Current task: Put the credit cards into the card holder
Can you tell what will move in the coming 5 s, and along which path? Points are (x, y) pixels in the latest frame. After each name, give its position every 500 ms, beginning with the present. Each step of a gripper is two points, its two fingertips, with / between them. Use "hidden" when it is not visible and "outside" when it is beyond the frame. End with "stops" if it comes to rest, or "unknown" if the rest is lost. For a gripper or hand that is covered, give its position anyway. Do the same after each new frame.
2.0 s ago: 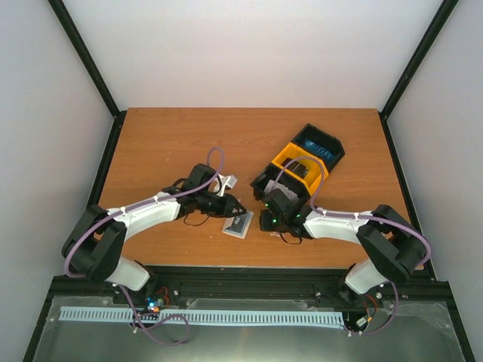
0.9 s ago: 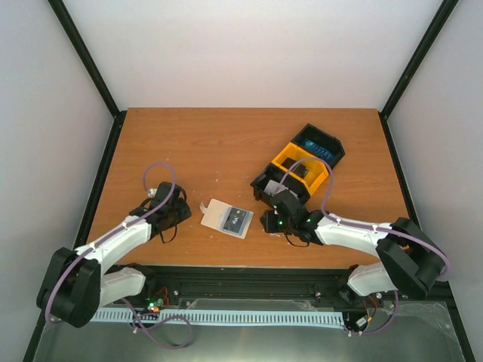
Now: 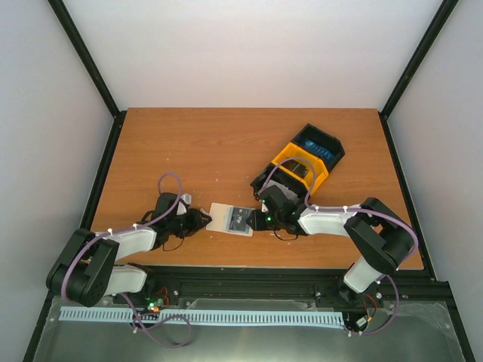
robot's left gripper: (206, 222)/(211, 219) (198, 215)/(206, 211) (210, 206)/(211, 206) (222, 207)/(223, 207) (238, 209)/(239, 209) (241, 210)/(242, 210) (241, 208)/(243, 208) (240, 203)/(246, 203) (217, 203)/(229, 199) (212, 218)/(223, 211) (219, 213)/(228, 205)
robot's right gripper: (247, 221)/(254, 221) (247, 221)/(254, 220) (248, 221)/(254, 220) (238, 215)/(245, 215) (242, 216)/(249, 215) (248, 223)/(256, 221) (240, 221)/(247, 220) (243, 214)/(251, 213) (237, 205)/(245, 203) (234, 214)/(239, 212) (236, 214)/(240, 212)

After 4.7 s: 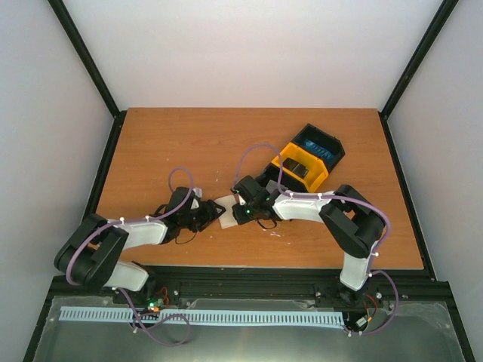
beige card holder: (229, 211) (230, 210) (232, 198) (236, 180) (238, 165) (236, 159) (233, 154) (240, 144) (244, 139) (235, 147) (232, 158)
robot's left gripper: (215, 218)/(225, 210) (223, 211)/(231, 204) (229, 208)/(230, 207) (235, 189)/(237, 190) (234, 166)/(236, 169) (233, 158)/(234, 161) (232, 156)/(234, 159) (213, 127)/(240, 152) (225, 147)/(237, 155) (219, 156)/(224, 154) (226, 154)/(227, 154)
robot's right gripper: (235, 215)/(240, 213) (237, 213)/(241, 212) (238, 213)/(244, 211) (246, 175)/(262, 176) (245, 147)/(256, 155) (245, 154)/(255, 163) (241, 154)/(244, 158) (254, 144)/(255, 145) (253, 151)/(254, 151) (248, 154)/(249, 154) (243, 165)/(244, 164)

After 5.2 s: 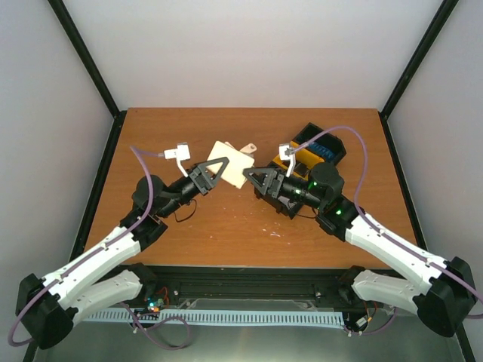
beige card holder: (230, 164) (235, 206) (240, 221) (240, 229) stops
robot's left gripper: (226, 159)/(227, 159) (232, 207)/(234, 207) (240, 223)/(241, 222) (224, 218)/(238, 217) (224, 226)/(235, 223) (216, 229)/(228, 226) (224, 231)/(233, 228) stops
robot's right gripper: (245, 171)/(250, 170) (254, 196)/(267, 193) (258, 215)/(270, 212) (259, 225)/(270, 223) (257, 227)/(264, 225) (257, 221)/(260, 220) (254, 221)/(254, 221) (244, 227)/(244, 227) (243, 223)/(243, 223) stops

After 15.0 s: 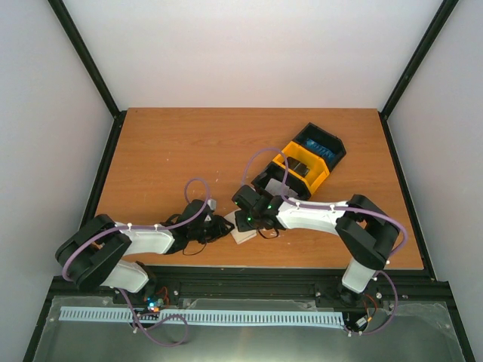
robot's left gripper: (228, 230)/(234, 227) (228, 230)/(234, 227) (228, 230)/(233, 227) (229, 229)/(234, 226) (229, 228)/(234, 226) (229, 228)/(234, 226) (229, 228)/(234, 226) (229, 228)/(234, 226) (229, 228)/(234, 226) (228, 227)/(234, 224) (205, 214)/(225, 207)
robot's right gripper: (240, 221)/(243, 220) (240, 222)/(242, 222) (239, 220)/(239, 220) (238, 220)/(238, 220) (238, 218)/(239, 218) (243, 219)/(245, 219) (242, 222)/(244, 222) (241, 221)/(242, 221) (240, 220)/(241, 220) (241, 210)/(244, 210) (270, 191)/(282, 190)

